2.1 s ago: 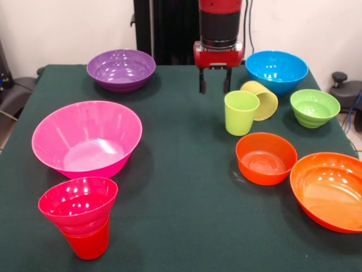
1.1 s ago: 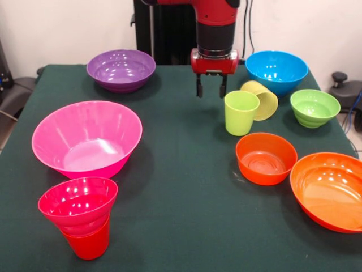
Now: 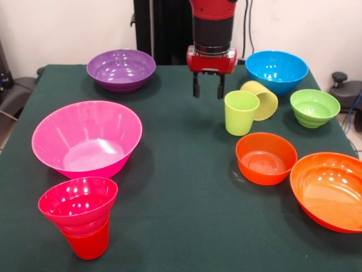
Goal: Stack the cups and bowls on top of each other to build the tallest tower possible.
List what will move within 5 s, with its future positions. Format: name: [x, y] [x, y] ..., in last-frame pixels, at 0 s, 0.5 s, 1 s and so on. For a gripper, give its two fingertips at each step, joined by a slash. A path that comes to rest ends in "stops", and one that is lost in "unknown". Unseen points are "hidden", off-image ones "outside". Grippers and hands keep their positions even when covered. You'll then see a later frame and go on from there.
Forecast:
lime green cup: [241, 112] [241, 112] [241, 112] [241, 112] [241, 112] [241, 112] [240, 110] [238, 105] [239, 101] [235, 102] [233, 111]
gripper: [219, 98]/[202, 97] [215, 94]/[197, 93] [216, 95]/[199, 93] [224, 96]/[206, 94] [226, 94]/[208, 92] [233, 98]/[214, 96] [240, 99]/[222, 97] [241, 98]/[225, 97] [240, 98]/[224, 97] [236, 98]/[219, 97] [226, 105]/[209, 103]

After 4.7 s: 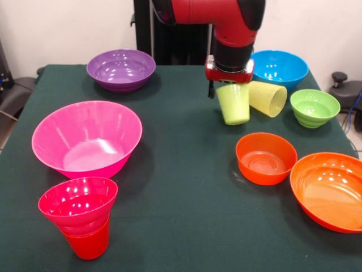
lime green cup: [234, 103] [232, 116] [238, 123] [243, 126] stops
gripper: [233, 99]/[216, 97] [221, 117]/[203, 114] [222, 130]/[204, 127] [224, 133]/[206, 131] [231, 135]/[212, 133] [238, 130]/[219, 130] [235, 117]/[219, 118] [257, 101]/[243, 104] [280, 95]/[267, 98] [279, 90]/[265, 93] [260, 94]/[245, 97]

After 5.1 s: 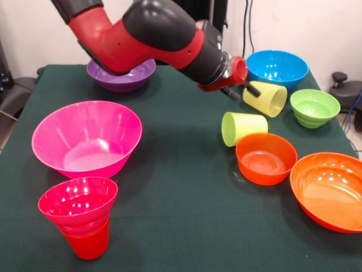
lime green cup: [243, 129] [243, 132] [243, 132] [244, 133] [244, 132] [242, 131] [238, 129] [234, 128] [233, 128] [234, 129] [230, 127]
gripper: [256, 98]/[241, 101] [243, 118]/[228, 120] [245, 119]/[230, 121] [245, 119]/[231, 121] [245, 118]/[230, 121] [243, 117]/[228, 120] [232, 111]/[217, 114] [217, 116]/[202, 118] [215, 118]/[200, 120] [216, 118]/[201, 120] [213, 117]/[197, 118]

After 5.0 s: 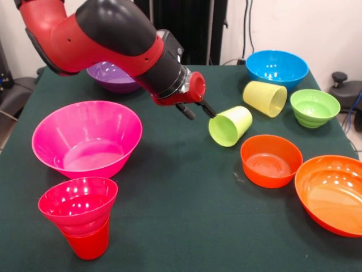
lime green cup: [230, 126] [222, 121] [215, 117] [219, 118] [216, 112] [215, 102] [227, 97] [240, 94] [247, 91] stops
yellow cup: [266, 99] [266, 99] [266, 99] [266, 99] [266, 99] [266, 99] [270, 98] [280, 96] [286, 95] stops
blue bowl: [277, 72] [277, 72] [277, 72] [277, 72] [277, 72] [277, 72] [279, 70] [284, 67] [286, 65] stops
gripper: [213, 117]/[197, 118] [220, 118]/[205, 120] [232, 130]/[216, 130] [240, 130]/[225, 130] [235, 111]/[221, 111] [236, 89]/[223, 90] [247, 93]/[235, 94] [261, 101]/[250, 103] [262, 99]/[258, 100] stops

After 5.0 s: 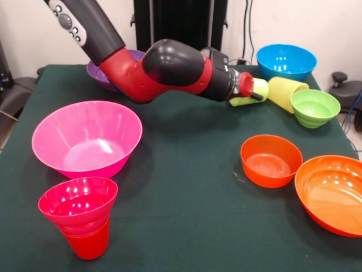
lime green cup: [247, 91] [239, 88] [227, 84] [206, 83] [166, 87] [129, 79] [117, 63] [108, 62] [85, 97] [73, 127] [64, 133]
gripper: [261, 99]/[260, 99] [254, 97]/[253, 97] [241, 96]/[240, 96] [222, 97]/[221, 97] [177, 100]/[177, 100] [140, 92]/[140, 92] [132, 78]/[132, 78] [121, 78]/[121, 78] [98, 116]/[98, 116] [86, 145]/[86, 145] [78, 151]/[78, 151]

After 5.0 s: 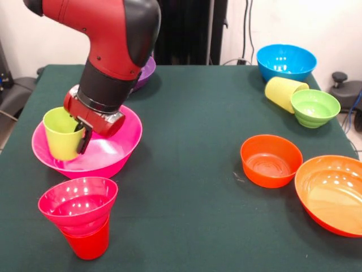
lime green cup: [64, 133] [61, 141] [59, 146] [55, 142] [49, 122] [47, 110] [55, 120] [50, 131] [38, 139] [43, 160] [71, 172]
small magenta bowl: [78, 205] [78, 205] [78, 205] [78, 205] [78, 205] [78, 205] [78, 205] [78, 205] [78, 205] [78, 204] [75, 197]
gripper: [78, 151]/[78, 151] [74, 160]/[74, 160] [74, 164]/[74, 164] [72, 160]/[72, 160] [66, 142]/[66, 142] [64, 131]/[64, 131] [73, 140]/[73, 140] [69, 152]/[69, 152] [56, 161]/[56, 161] [58, 181]/[58, 181] [87, 193]/[87, 193]

